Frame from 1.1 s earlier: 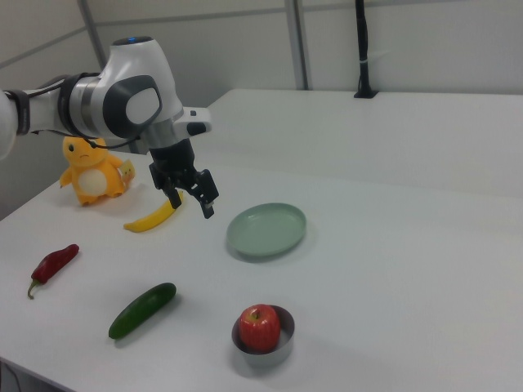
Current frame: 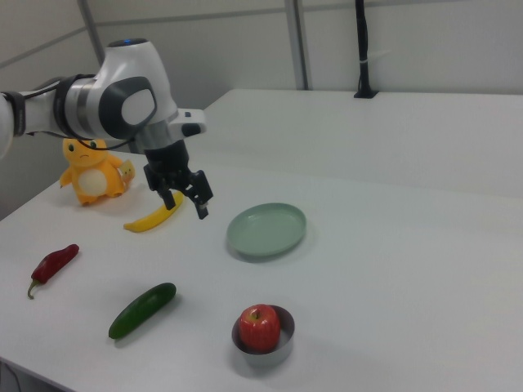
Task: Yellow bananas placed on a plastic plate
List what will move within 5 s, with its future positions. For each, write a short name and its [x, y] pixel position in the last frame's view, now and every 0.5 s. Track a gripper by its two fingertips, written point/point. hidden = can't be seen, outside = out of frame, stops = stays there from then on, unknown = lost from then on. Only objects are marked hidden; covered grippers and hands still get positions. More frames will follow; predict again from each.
yellow banana: [158, 216] [158, 216] [158, 216] [156, 216] [155, 216] [156, 214] [181, 196] [205, 180] [235, 206] [265, 231] [267, 231]
gripper: [205, 216]/[175, 208] [179, 193]/[154, 182] [168, 199]/[146, 189] [166, 211]/[147, 202] [164, 217]/[149, 210] [162, 219]/[156, 216] [177, 189]/[171, 187] [215, 187]/[209, 185] [249, 217]/[242, 213] [255, 217]/[236, 208] [228, 207]/[207, 200]

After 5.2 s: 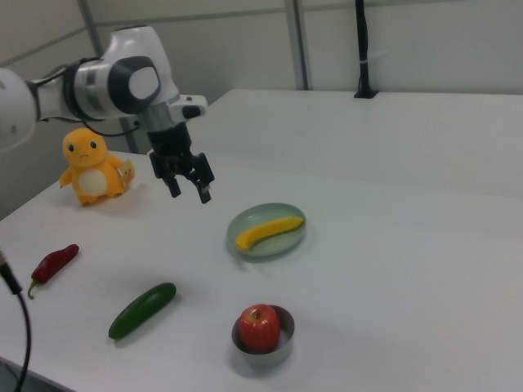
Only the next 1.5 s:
gripper: [207, 201]/[180, 196] [206, 204]/[179, 193] [203, 212]/[174, 202] [205, 211]/[173, 205]

